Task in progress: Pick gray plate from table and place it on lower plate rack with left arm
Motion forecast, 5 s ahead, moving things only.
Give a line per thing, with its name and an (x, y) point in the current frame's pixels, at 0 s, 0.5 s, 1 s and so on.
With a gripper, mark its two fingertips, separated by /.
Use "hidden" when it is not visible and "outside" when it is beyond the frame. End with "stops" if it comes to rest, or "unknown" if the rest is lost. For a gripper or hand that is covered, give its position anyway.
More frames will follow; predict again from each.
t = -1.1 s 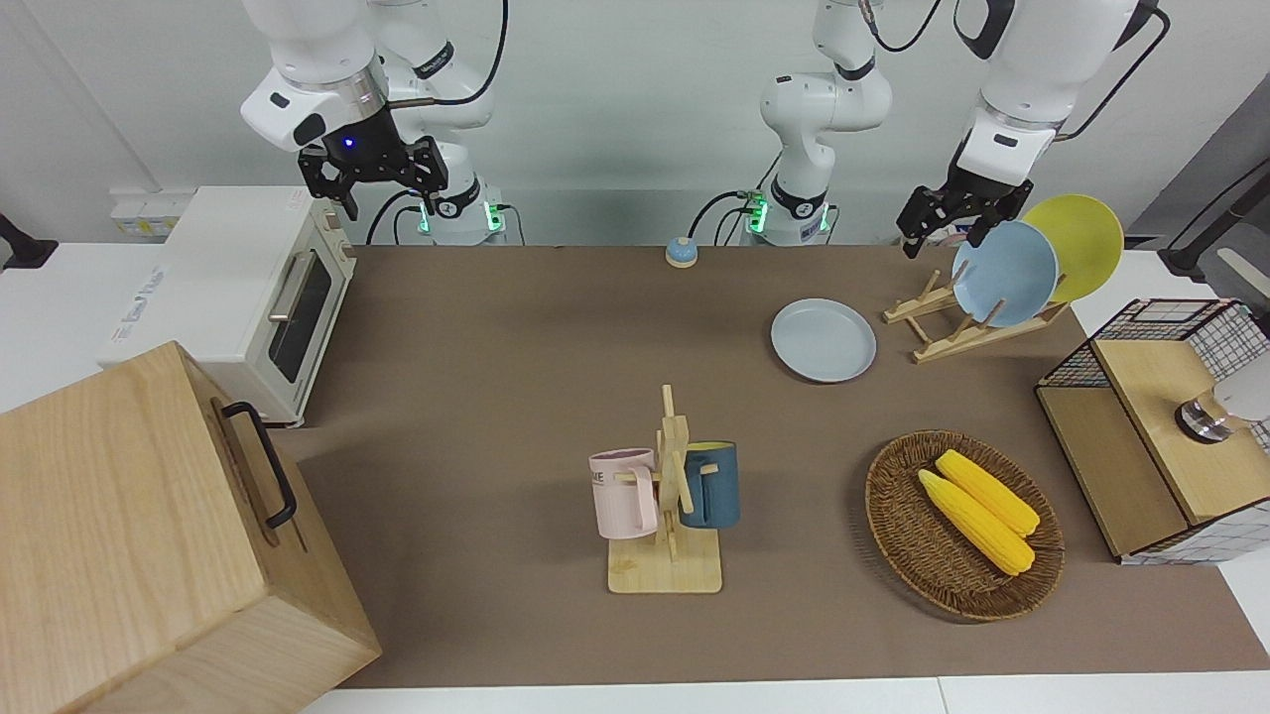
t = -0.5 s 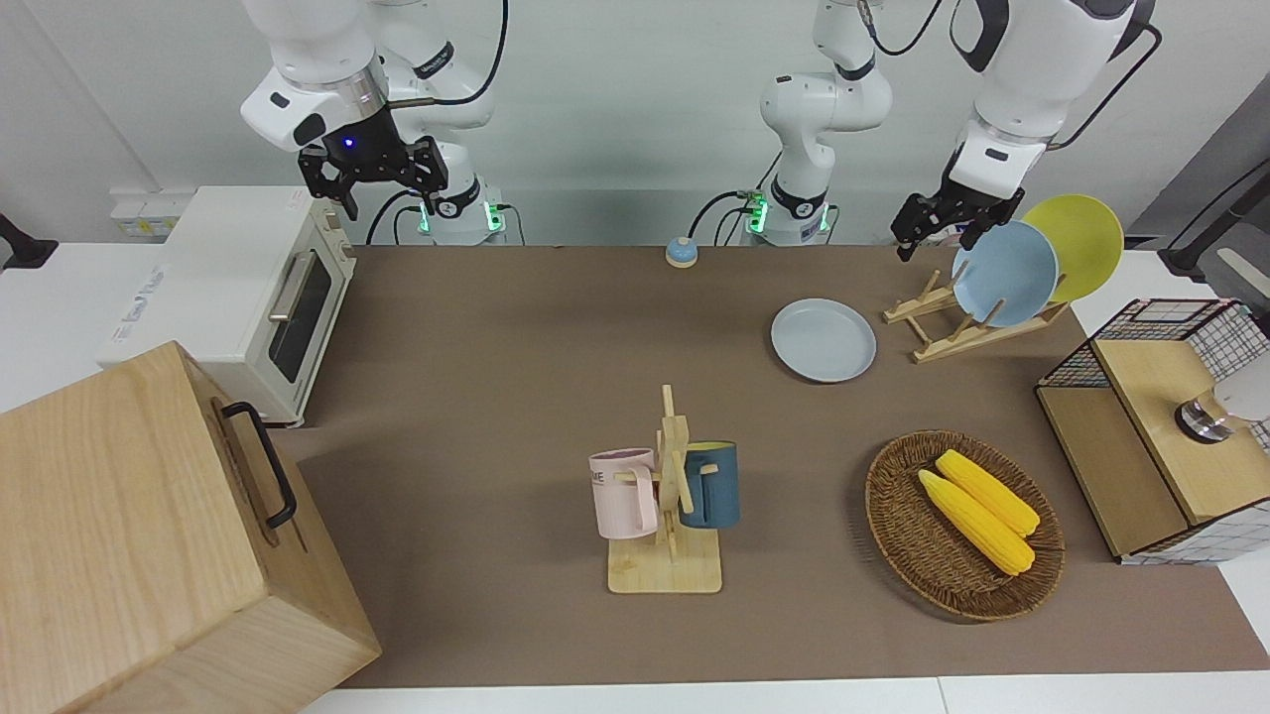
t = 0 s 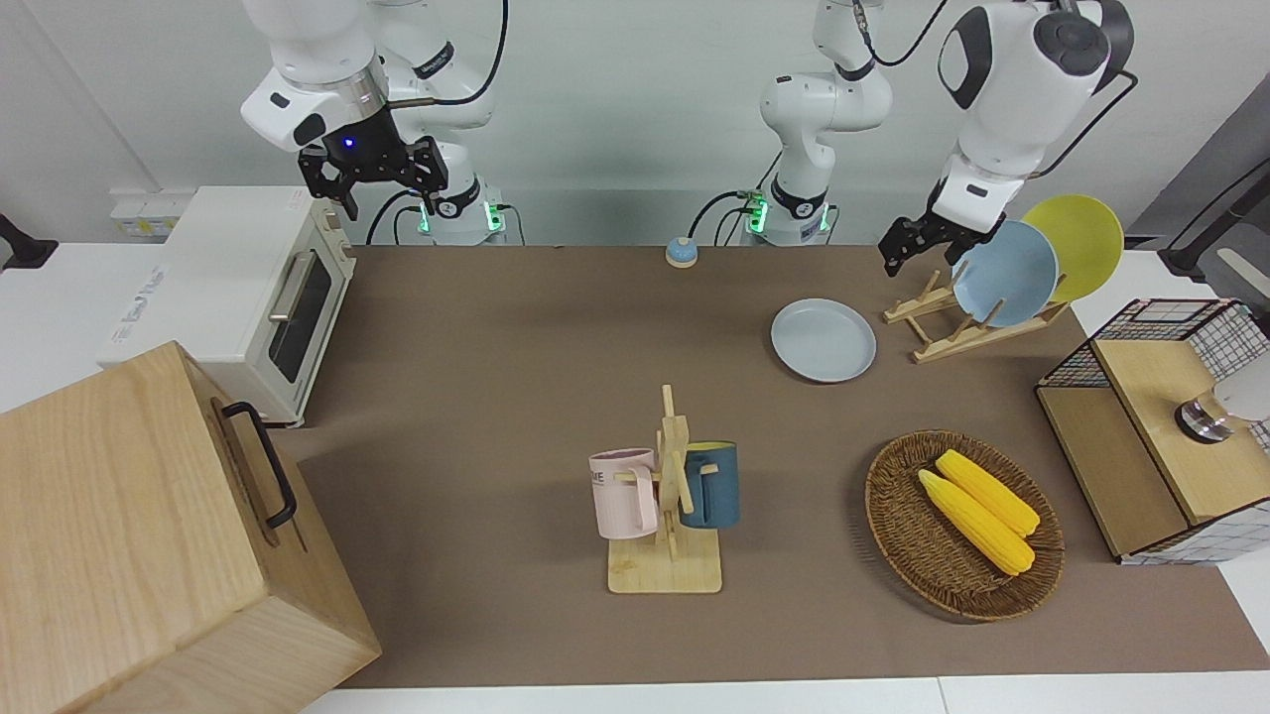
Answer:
gray plate: (823, 339) (823, 339) (823, 339) (823, 339) (823, 339) (822, 345) (851, 334) (883, 323) (915, 311) (950, 288) (950, 293)
right gripper: (889, 276)/(950, 264) (876, 298)/(925, 284) (847, 324)/(874, 306) (838, 336)/(852, 320) (843, 335)/(847, 329) (849, 337)/(851, 331) (876, 322)/(878, 316) (905, 306)/(908, 300) (935, 290)/(937, 284) (962, 269)/(966, 265) (959, 275)/(964, 271)

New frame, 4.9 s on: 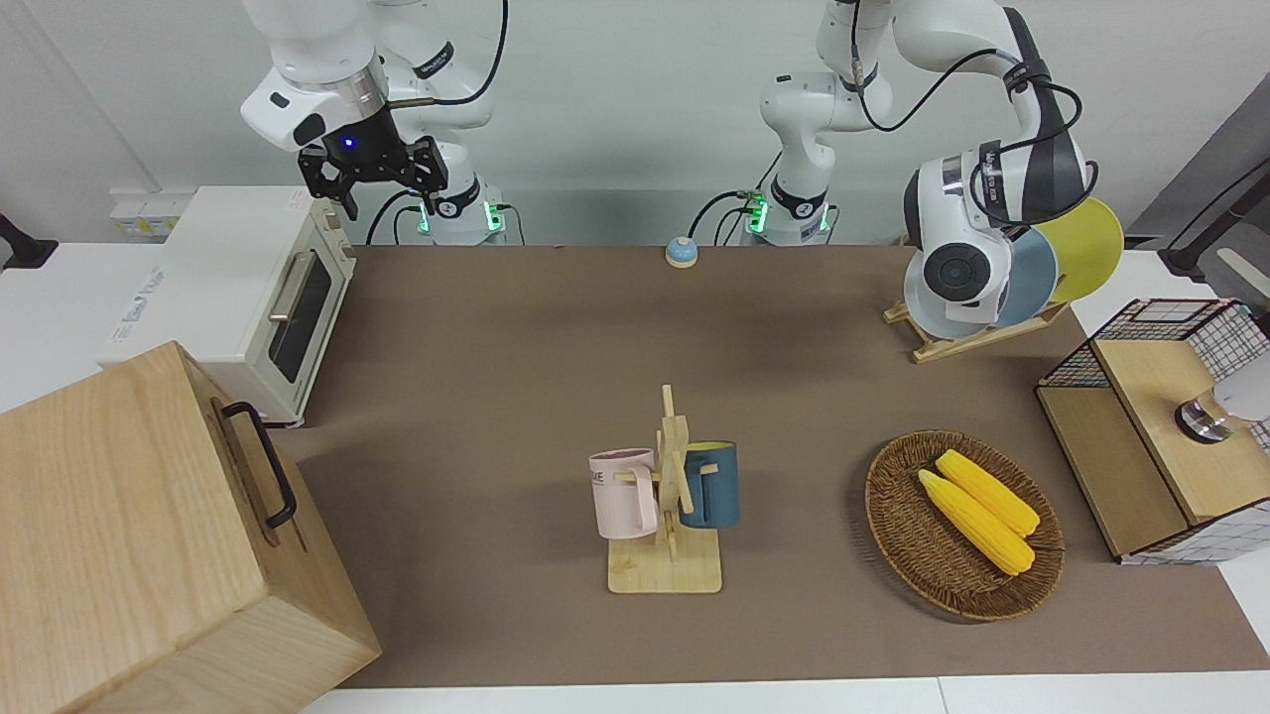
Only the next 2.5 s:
right gripper: (960, 274)/(964, 270) (957, 277)/(963, 273) (932, 285)/(971, 272) (921, 276)/(976, 259) (895, 277)/(959, 265) (896, 253)/(964, 245)

